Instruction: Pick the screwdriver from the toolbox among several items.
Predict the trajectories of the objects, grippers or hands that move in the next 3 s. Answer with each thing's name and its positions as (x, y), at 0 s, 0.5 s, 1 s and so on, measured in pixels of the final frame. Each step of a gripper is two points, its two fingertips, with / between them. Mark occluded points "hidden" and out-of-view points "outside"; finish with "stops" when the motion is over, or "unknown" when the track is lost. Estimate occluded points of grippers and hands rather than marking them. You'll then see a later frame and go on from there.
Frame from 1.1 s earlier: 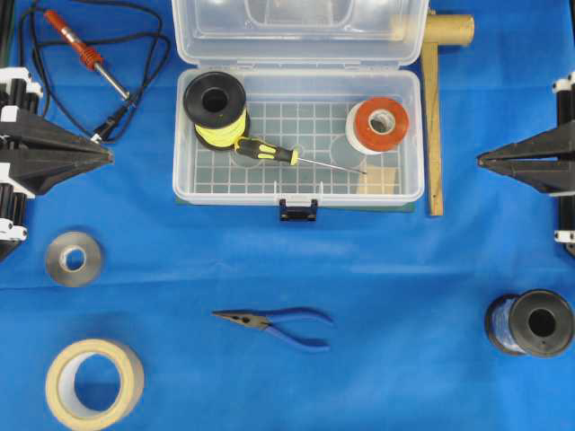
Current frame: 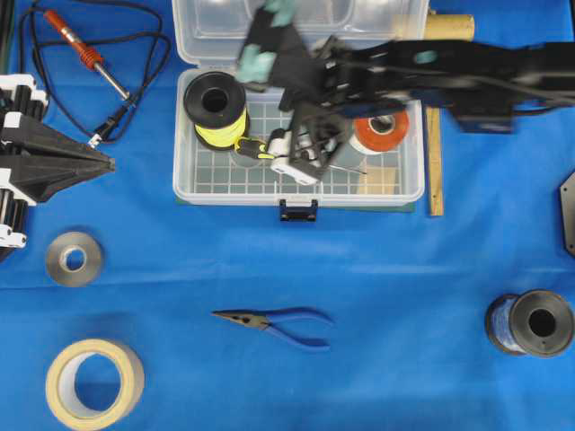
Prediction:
yellow and black screwdriver: (292, 156) (298, 145) (304, 133) (302, 162) (289, 250) (284, 278) (284, 277)
right gripper: (280, 143)/(276, 166) (283, 131)/(278, 152) (286, 119)/(279, 137) (283, 149)/(276, 165) (270, 238)/(265, 255) (263, 267)/(260, 285) (278, 249)/(271, 283)

